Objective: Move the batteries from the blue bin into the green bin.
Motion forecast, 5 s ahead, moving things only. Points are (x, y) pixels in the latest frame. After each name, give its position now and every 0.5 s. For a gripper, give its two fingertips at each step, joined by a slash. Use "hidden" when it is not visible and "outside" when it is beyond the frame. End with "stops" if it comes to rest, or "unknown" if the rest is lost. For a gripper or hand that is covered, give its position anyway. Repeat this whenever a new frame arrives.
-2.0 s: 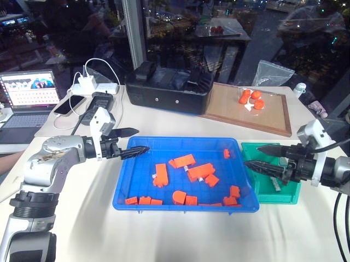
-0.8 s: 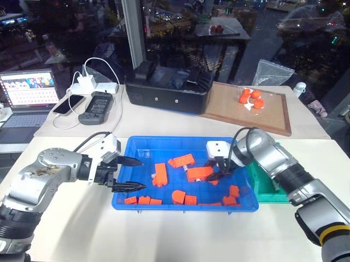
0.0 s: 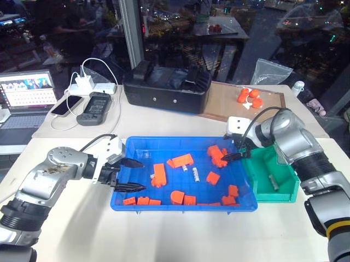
long orange brick: (183, 160) (183, 160) (183, 160) (185, 160) (182, 160) (184, 160) (183, 160) (183, 160) (193, 162) (204, 164) (210, 165)
grey battery: (196, 174) (196, 174) (196, 173) (232, 140) (264, 173) (268, 176) hidden hidden hidden hidden hidden
left gripper: (144, 165)/(147, 188) (150, 156)/(153, 176) (149, 157)/(153, 178) (159, 140)/(165, 162) (166, 143)/(169, 164) (150, 151)/(154, 172) (144, 156)/(148, 179) (144, 158)/(148, 181) (146, 157)/(150, 180) (148, 156)/(152, 178) (148, 155)/(151, 177)
right gripper: (221, 140)/(221, 159) (197, 162)/(199, 184) (193, 165)/(193, 182) (230, 133)/(227, 148) (265, 155)/(260, 174) (204, 133)/(203, 154) (190, 151)/(192, 173) (186, 155)/(187, 167) (186, 153)/(187, 167) (184, 149)/(185, 167) (180, 150)/(180, 169)

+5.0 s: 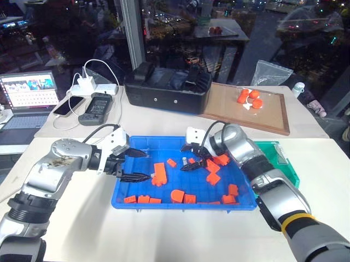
long orange brick: (160, 173) (160, 173) (160, 173) (159, 173) (161, 173) (161, 173) (166, 174) (181, 176) (201, 176) stops
grey battery: (185, 163) (184, 154) (267, 142) hidden hidden hidden hidden hidden hidden hidden hidden
left gripper: (148, 155)/(151, 177) (148, 153)/(152, 176) (173, 132)/(176, 155) (157, 140)/(160, 162) (134, 149)/(138, 170) (125, 153)/(130, 174) (126, 153)/(131, 174) (126, 152)/(132, 174) (129, 151)/(135, 173) (127, 152)/(132, 174) (127, 154)/(132, 176)
right gripper: (180, 150)/(180, 169) (181, 148)/(180, 162) (263, 135)/(261, 151) (232, 148)/(232, 167) (186, 152)/(189, 174) (158, 153)/(161, 175) (155, 159)/(157, 176) (169, 165)/(171, 172) (182, 155)/(182, 158) (158, 164)/(160, 181) (153, 171)/(154, 176)

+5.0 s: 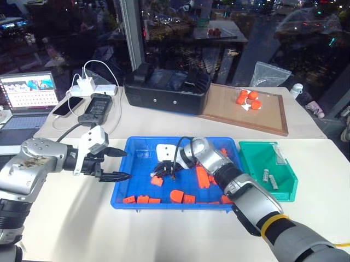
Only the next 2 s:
grey battery: (157, 172) (164, 171) (184, 166) (244, 158) (267, 161)
left gripper: (127, 154)/(132, 176) (128, 152)/(133, 174) (138, 147)/(142, 169) (171, 138)/(173, 161) (183, 135)/(185, 158)
right gripper: (153, 171)/(154, 176) (159, 169)/(160, 174) (179, 164)/(179, 170) (240, 156)/(238, 160) (264, 159)/(261, 162)

